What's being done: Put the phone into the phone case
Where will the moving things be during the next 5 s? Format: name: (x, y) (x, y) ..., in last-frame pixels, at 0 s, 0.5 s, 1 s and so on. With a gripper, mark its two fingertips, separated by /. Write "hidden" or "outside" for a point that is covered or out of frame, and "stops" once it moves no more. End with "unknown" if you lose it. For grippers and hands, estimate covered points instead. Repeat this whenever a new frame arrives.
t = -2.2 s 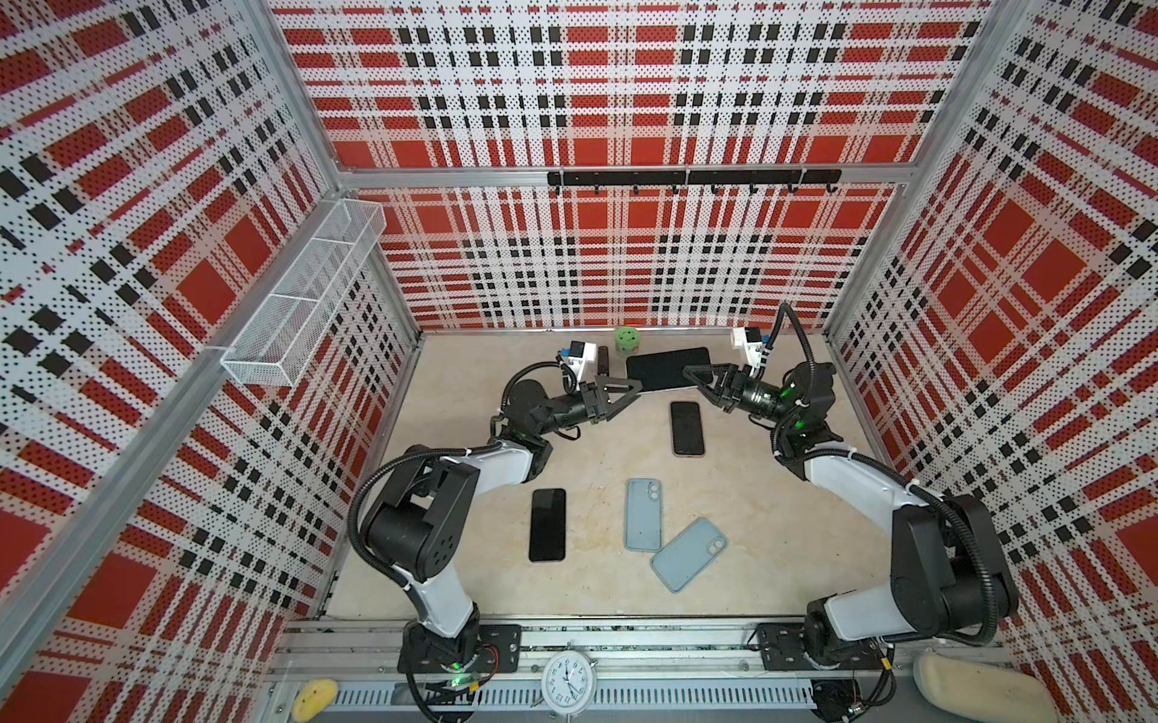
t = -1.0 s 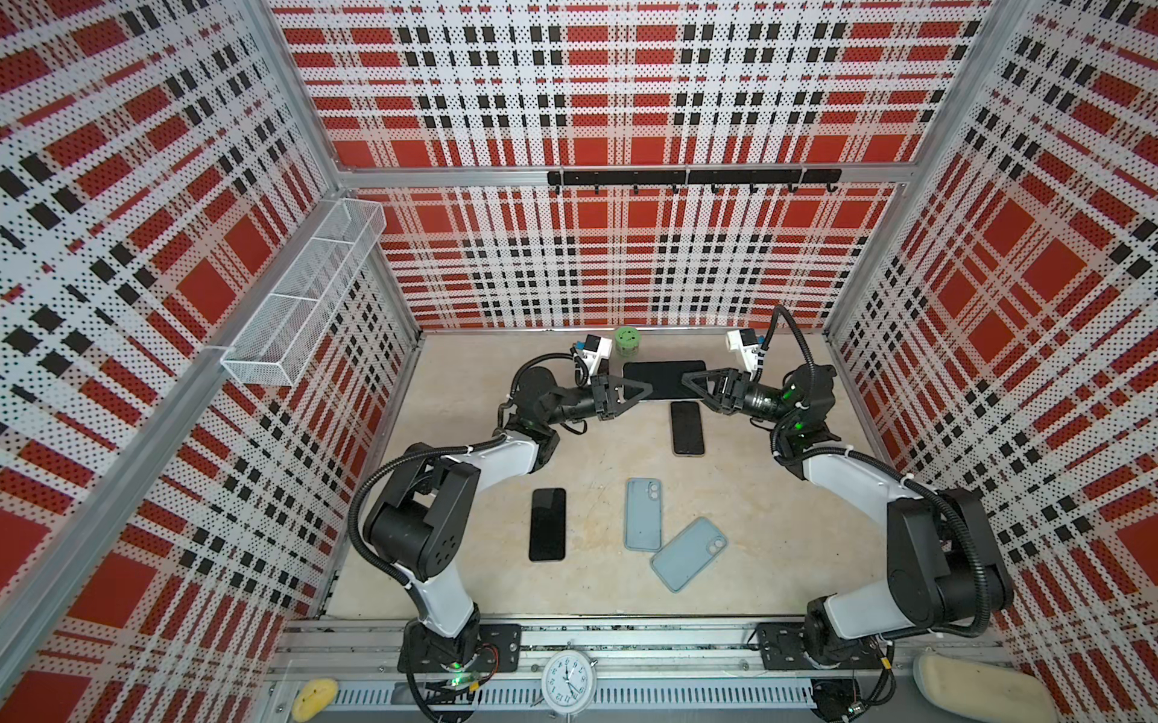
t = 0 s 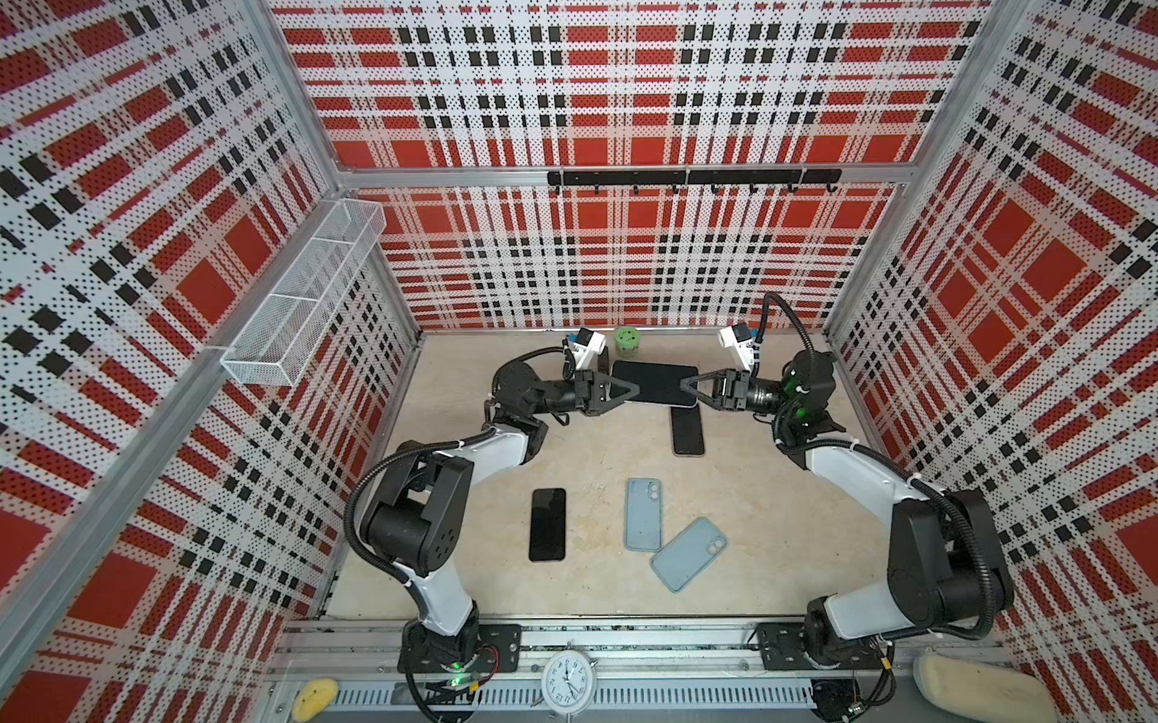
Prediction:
black smartphone: (655, 383) (657, 387) (657, 387) (672, 388) (688, 390) (698, 404) (707, 421) (709, 427) stops
light blue phone case: (642, 513) (642, 513) (642, 513) (642, 513) (642, 513) (642, 513) (642, 513) (642, 513) (628, 466) (619, 457) (626, 486)
robot's left gripper: (639, 392)/(639, 391) (641, 394)/(640, 393) (639, 394)/(639, 393) (607, 376)/(612, 373) (586, 399)/(614, 409) (593, 474)/(627, 486) (606, 508)/(638, 514) (623, 505)/(631, 506) (616, 451)/(616, 451) (619, 438)/(619, 438) (631, 464)/(632, 468)
robot's right gripper: (681, 382)/(680, 383) (677, 376)/(675, 377) (670, 381)/(670, 381) (682, 374)/(682, 374) (702, 380)/(703, 381) (714, 402)/(716, 403) (722, 415)/(723, 416) (721, 419)/(723, 420) stops

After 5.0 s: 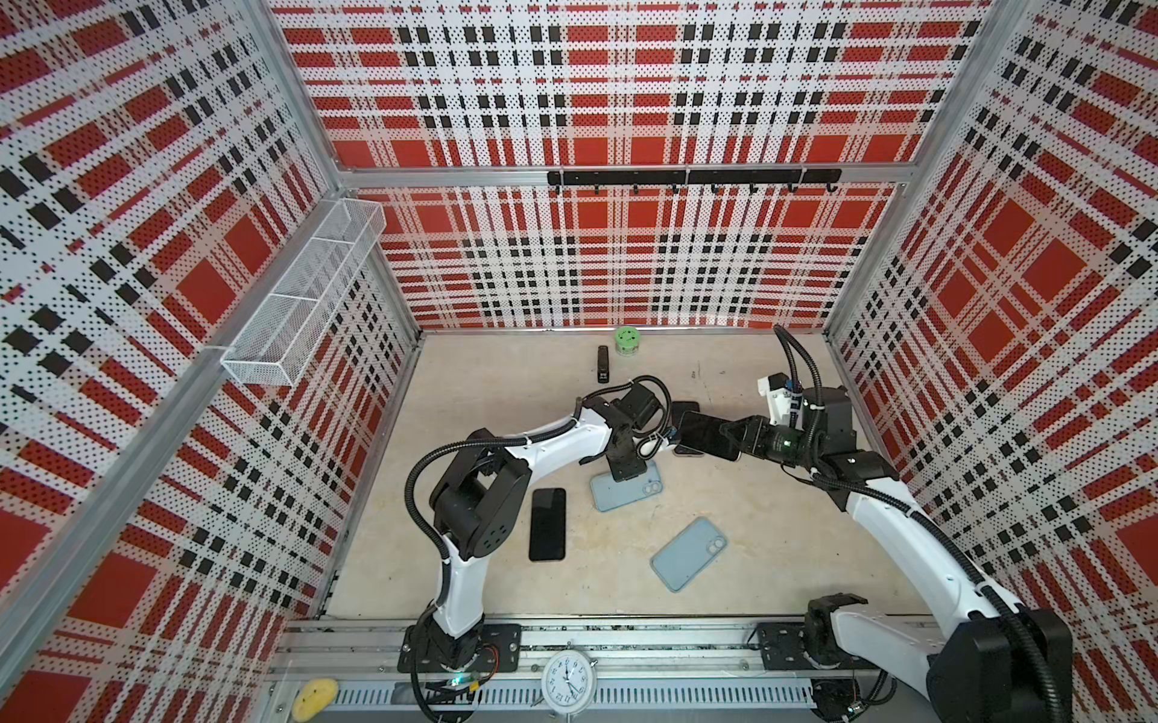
black smartphone: (709, 436) (709, 432) (708, 429) (707, 427) (707, 427) (698, 432) (669, 454) (642, 472) stops
robot's left gripper: (631, 464)/(632, 468) (608, 430)/(622, 450) (577, 460)/(604, 461) (588, 496)/(608, 493) (600, 488)/(600, 488) (585, 474)/(602, 474) (556, 455)/(594, 450) (583, 476)/(618, 472) (600, 497)/(633, 491) stops
robot's right gripper: (722, 428)/(723, 429) (725, 423)/(728, 423) (719, 421)/(721, 421) (718, 418)/(720, 419) (718, 419)/(720, 419) (716, 419)/(718, 420) (675, 450)/(677, 450) (651, 462)/(653, 463) (647, 466)/(649, 467) (647, 470)/(648, 472) (646, 475)/(648, 477)

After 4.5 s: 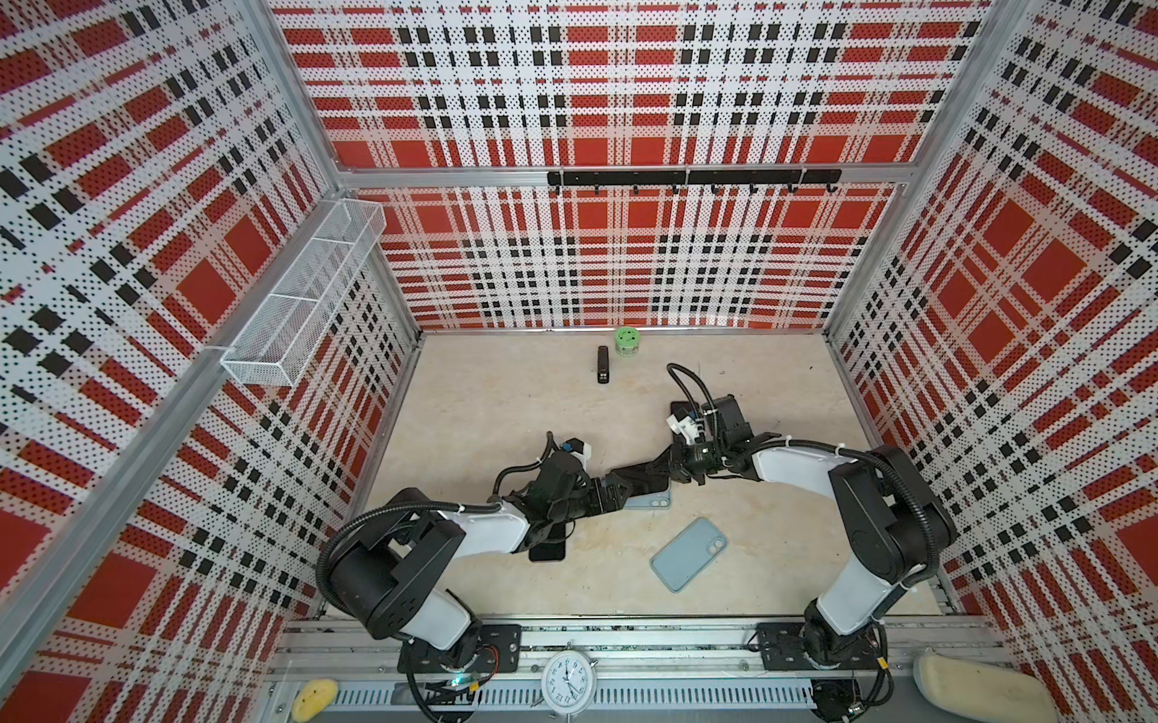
light blue phone case: (635, 492) (635, 492) (635, 492) (635, 492) (636, 491) (642, 491) (648, 490) stops
robot's left gripper: (599, 497)/(632, 489) (601, 493)/(631, 485) (601, 491)/(631, 481) (600, 490)/(631, 481) (600, 490)/(631, 480) (602, 491)/(632, 481) (604, 493)/(633, 484) (604, 494)/(632, 484) (604, 492)/(633, 484) (604, 483)/(636, 480) (596, 472)/(632, 474)
robot's right gripper: (647, 470)/(648, 472) (646, 475)/(648, 477) (644, 476)/(646, 477) (640, 474)/(641, 475) (639, 473)/(642, 474) (642, 474)/(653, 476) (651, 476)/(675, 478) (662, 475)/(691, 476) (669, 470)/(698, 469) (676, 487)/(692, 487) (670, 484)/(691, 485)

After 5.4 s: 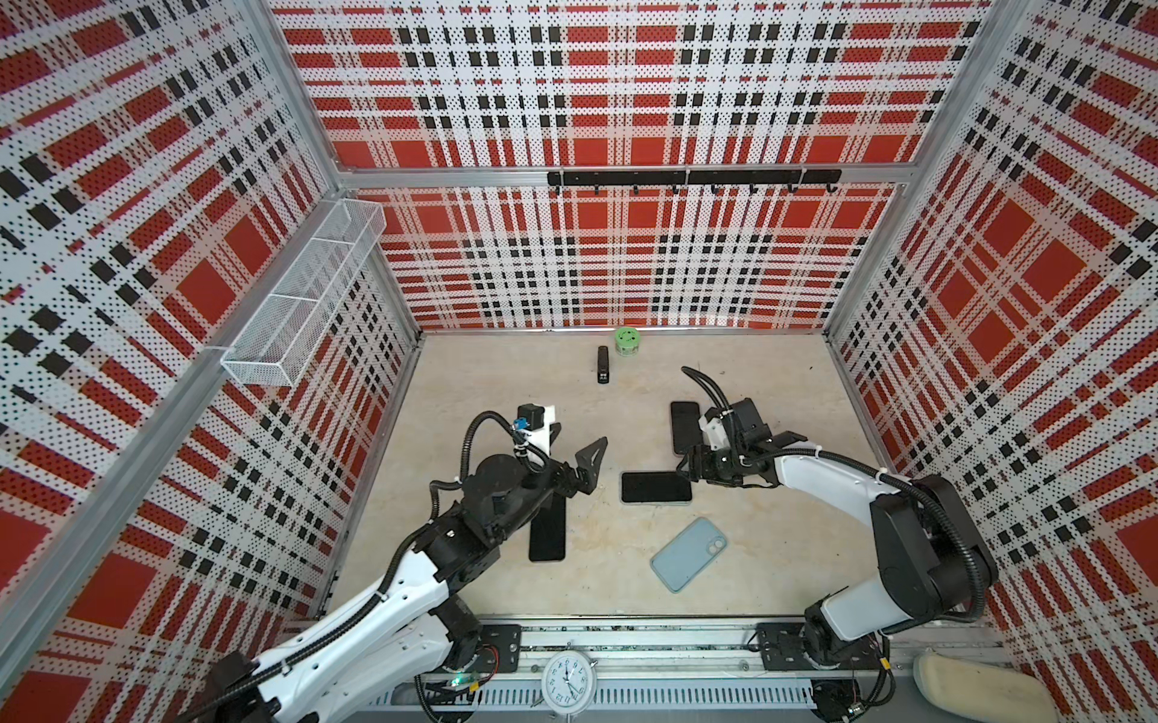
black smartphone: (657, 486) (657, 486) (657, 486) (653, 479) (659, 477) (658, 476) (657, 474) (661, 460) (662, 427) stops
light blue phone case: (657, 488) (657, 488) (657, 488) (653, 481) (659, 479) (658, 477) (657, 476) (661, 462) (662, 427) stops
robot's left gripper: (559, 425)/(602, 438) (561, 462)/(601, 467) (604, 491)/(641, 493) (617, 492)/(649, 489) (623, 492)/(654, 489) (624, 493)/(653, 490) (625, 493)/(654, 490) (608, 477)/(637, 472) (601, 441)/(625, 438) (637, 435)/(646, 435) (648, 423)/(649, 424)
robot's right gripper: (678, 471)/(700, 474) (679, 484)/(700, 491) (673, 481)/(690, 491) (666, 472)/(680, 483) (664, 478)/(675, 488) (671, 471)/(677, 477) (676, 475)/(677, 475) (681, 466)/(683, 467) (692, 427)/(692, 428) stops

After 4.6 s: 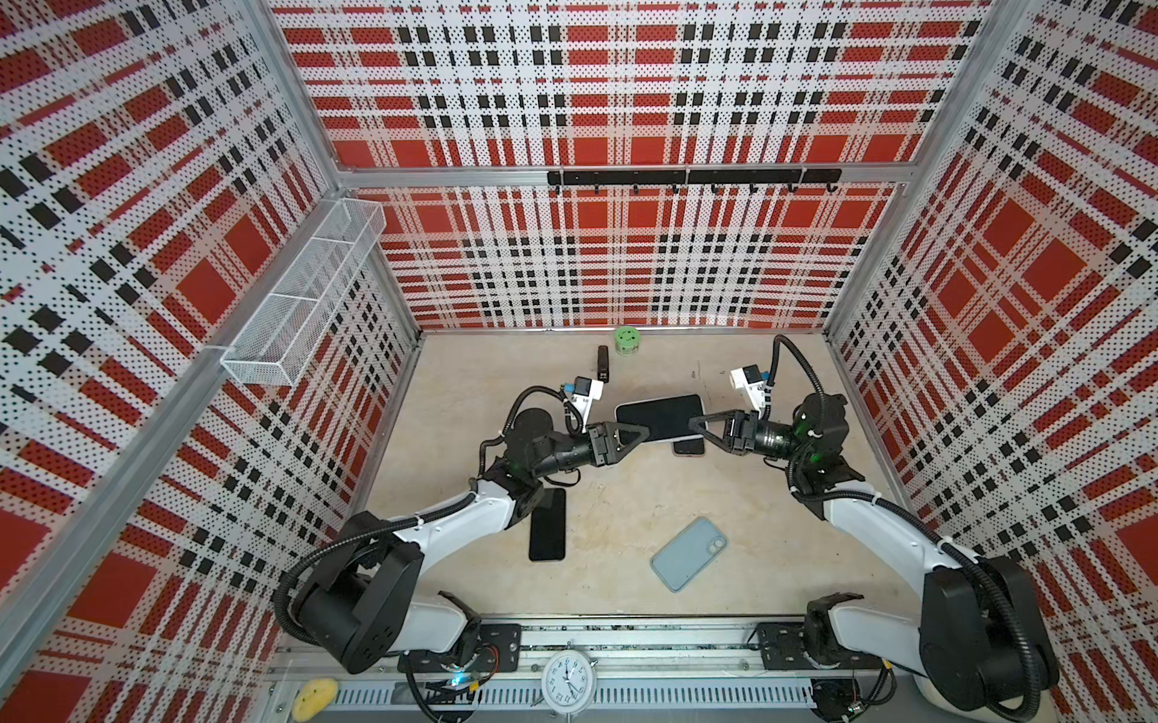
black smartphone: (660, 419) (663, 421) (665, 424) (668, 426) (669, 425) (660, 405) (666, 388) (680, 386) (688, 387) (698, 389) (684, 425)
light blue phone case: (660, 419) (663, 421) (665, 424) (668, 426) (669, 425) (660, 405) (666, 388) (680, 386) (688, 387) (698, 389) (684, 425)
robot's left gripper: (641, 432)/(648, 433) (649, 425)/(651, 425) (651, 431)/(652, 431) (651, 431)/(652, 431) (653, 433)/(654, 432) (640, 419)/(641, 419) (658, 392)/(660, 392) (673, 401)/(674, 401) (674, 398)/(678, 396) (622, 389)/(645, 394) (646, 439)/(663, 451)
robot's right gripper: (690, 422)/(690, 423) (690, 420)/(688, 423) (695, 406)/(694, 409) (696, 404)/(696, 405) (696, 401)/(696, 402) (706, 397)/(710, 402) (692, 403)/(692, 410) (690, 386)/(688, 391) (695, 378)/(694, 379) (702, 382)/(703, 383) (684, 418)/(684, 418)

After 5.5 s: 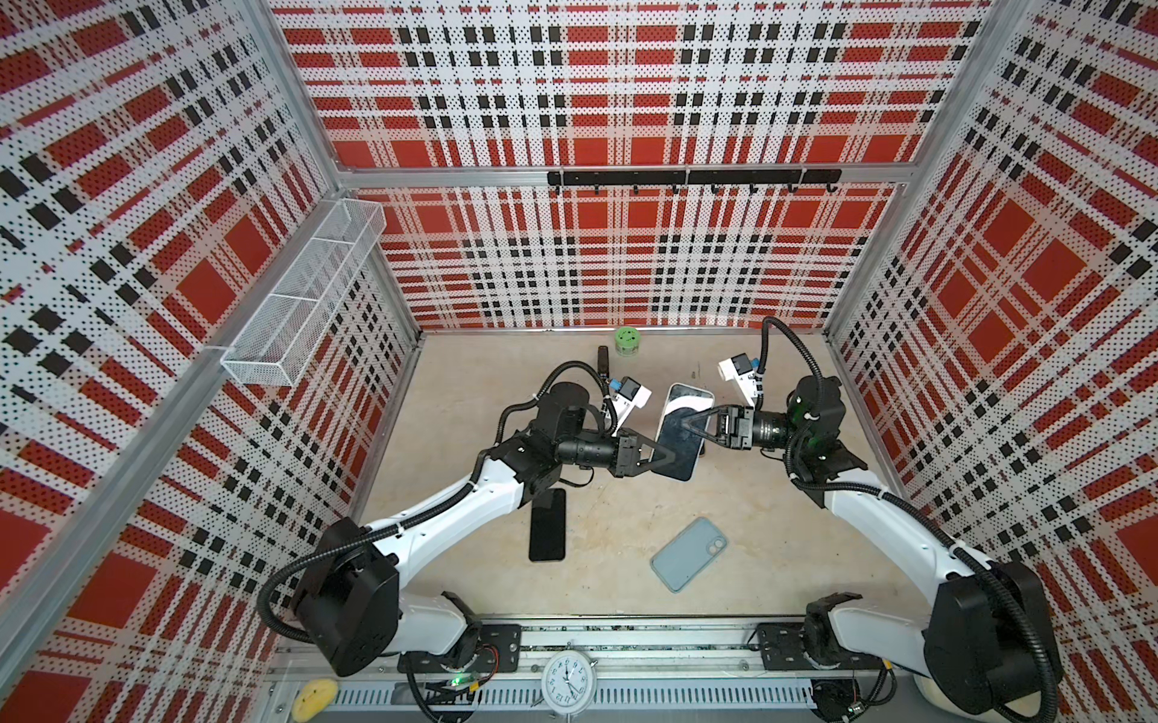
black smartphone: (682, 432) (642, 415) (632, 420) stops
light blue phone case: (682, 432) (642, 415) (632, 420) stops
black smartphone: (546, 524) (546, 524) (546, 524) (546, 524) (546, 524) (546, 524) (546, 524) (553, 526) (569, 532) stops
robot's left gripper: (671, 456)/(673, 457) (627, 431)/(629, 431) (631, 434)/(633, 433) (634, 439)/(638, 436) (619, 438)/(633, 430) (554, 431)/(592, 419) (516, 526)/(549, 499) (535, 515)/(557, 484) (555, 520)/(576, 490) stops
robot's right gripper: (681, 422)/(680, 422) (713, 402)/(720, 407) (717, 426)/(726, 433) (715, 428)/(725, 435) (715, 428)/(725, 435) (677, 440)/(692, 445) (590, 479)/(609, 484) (568, 495)/(587, 503) (564, 492)/(578, 501) (573, 504)/(579, 508) (570, 501)/(573, 504)

